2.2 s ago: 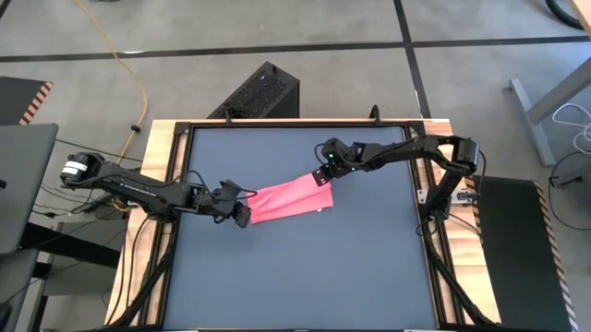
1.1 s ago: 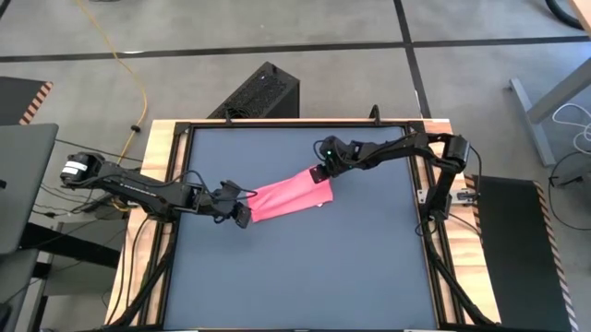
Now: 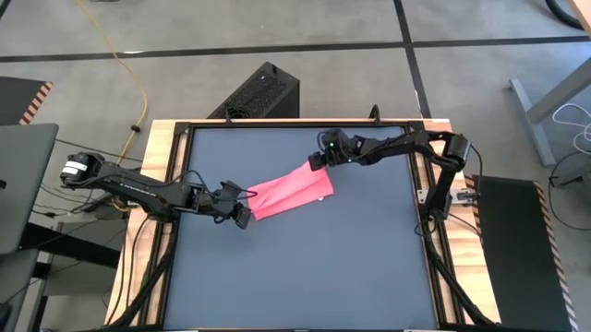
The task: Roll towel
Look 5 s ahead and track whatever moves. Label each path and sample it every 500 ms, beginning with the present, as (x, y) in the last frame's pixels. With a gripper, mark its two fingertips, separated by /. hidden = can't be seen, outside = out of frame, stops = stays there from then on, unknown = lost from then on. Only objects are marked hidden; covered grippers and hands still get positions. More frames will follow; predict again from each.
pink towel: (293, 191) (293, 191) (293, 190) (293, 190) (293, 189) (285, 181) (280, 174) (279, 172) (279, 167) stops
robot's left gripper: (251, 211)/(251, 211) (251, 210)/(251, 210) (251, 210)/(251, 210) (251, 211)/(251, 211) (250, 202)/(250, 202) (245, 184)/(245, 184) (229, 168)/(229, 168) stops
robot's right gripper: (309, 162)/(318, 160) (305, 166)/(313, 164) (302, 169)/(309, 167) (304, 164)/(305, 164) (300, 158)/(300, 158) (286, 141)/(287, 140) (292, 132)/(293, 132) (288, 127)/(288, 127) (284, 128)/(285, 127) (287, 122)/(287, 122) (288, 125)/(288, 124)

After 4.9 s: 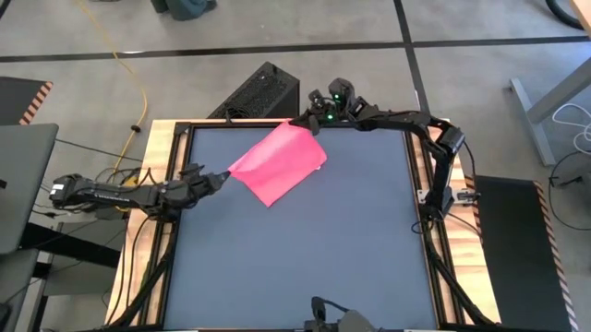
pink towel: (278, 162) (274, 163) (275, 163) (295, 163) (304, 215) (307, 219) (311, 223) (314, 228) (314, 225) (317, 224) (321, 224)
robot's left gripper: (231, 172)/(231, 172) (231, 168)/(231, 168) (230, 164)/(230, 164) (239, 180)/(239, 180) (248, 206)/(248, 206) (250, 220)/(250, 220) (249, 221)/(249, 221) (252, 220)/(252, 220) (259, 219)/(260, 219) (261, 213)/(262, 214) (276, 223)/(277, 224)
robot's right gripper: (288, 125)/(288, 125) (289, 113)/(289, 113) (284, 128)/(284, 127) (322, 135)/(322, 135) (342, 185)/(342, 185) (342, 203)/(342, 202) (345, 208)/(346, 207) (342, 201)/(343, 200) (340, 190)/(345, 188) (339, 176)/(351, 171) (352, 195)/(361, 190)

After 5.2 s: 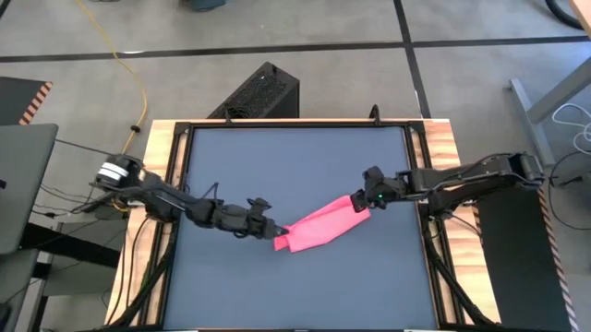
robot's left gripper: (288, 231)/(289, 231) (299, 232)/(299, 233) (293, 223)/(294, 225) (289, 227)/(289, 230) (293, 237)/(294, 243) (292, 225)/(293, 234) (289, 222)/(291, 230) stops

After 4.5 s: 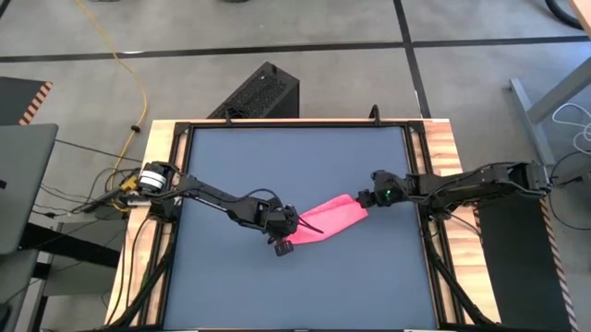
pink towel: (324, 220) (324, 220) (324, 219) (324, 219) (324, 219) (322, 217) (319, 212) stops
robot's left gripper: (290, 230)/(290, 230) (290, 229)/(290, 229) (290, 230)/(290, 230) (290, 230)/(290, 230) (290, 230)/(290, 230) (290, 230)/(290, 230) (288, 218)/(288, 218) (288, 217)/(288, 217) (290, 218)/(291, 223) (289, 212)/(292, 219) (290, 212)/(292, 218)
robot's right gripper: (355, 201)/(362, 200) (356, 205)/(363, 204) (358, 202)/(365, 200) (355, 206)/(362, 204) (349, 207)/(355, 206) (351, 204)/(351, 204) (349, 196)/(349, 196) (349, 187)/(350, 187) stops

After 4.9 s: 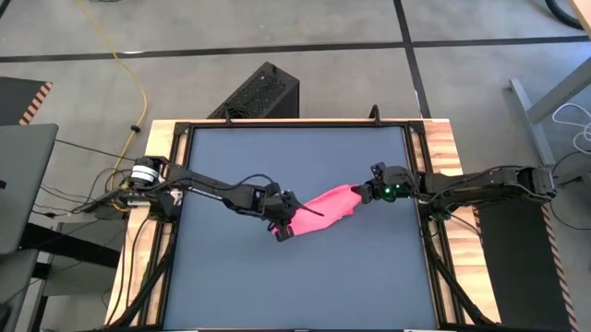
pink towel: (319, 210) (317, 208) (315, 207) (314, 205) (321, 195) (324, 192) (322, 210) (314, 243) (310, 247) (311, 237) (313, 232)
robot's left gripper: (290, 211)/(292, 218) (290, 213)/(291, 219) (290, 215)/(290, 215) (287, 196)/(287, 196) (284, 190)/(284, 190) (268, 169)/(268, 169) (269, 201)/(269, 201) (266, 240)/(266, 240) (254, 230)/(254, 230) (258, 216)/(258, 216) (268, 215)/(268, 215)
robot's right gripper: (351, 190)/(351, 189) (351, 190)/(351, 189) (351, 189)/(351, 189) (348, 183)/(348, 183) (350, 167)/(350, 167) (366, 161)/(366, 161) (369, 187)/(368, 187) (360, 229)/(360, 229) (358, 233)/(358, 233) (354, 208)/(354, 208) (350, 205)/(350, 205)

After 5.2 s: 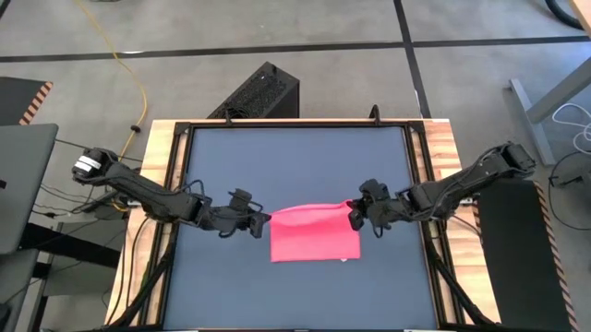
pink towel: (314, 232) (316, 229) (316, 226) (316, 224) (315, 218) (315, 221) (316, 225) (318, 228) (318, 231) stops
robot's left gripper: (272, 217)/(272, 217) (274, 211)/(274, 211) (274, 203)/(274, 203) (273, 197)/(273, 197) (273, 186)/(273, 186) (274, 197)/(274, 197) (274, 209)/(274, 209) (271, 222)/(271, 222) (271, 227)/(271, 227) (286, 248)/(286, 248) (280, 244)/(280, 244)
robot's right gripper: (347, 204)/(347, 203) (346, 197)/(346, 196) (346, 191)/(346, 190) (342, 189)/(343, 189) (339, 179)/(339, 179) (338, 187)/(338, 187) (338, 187)/(338, 187) (338, 189)/(338, 188) (339, 201)/(339, 201) (343, 214)/(343, 214) (343, 215)/(343, 214)

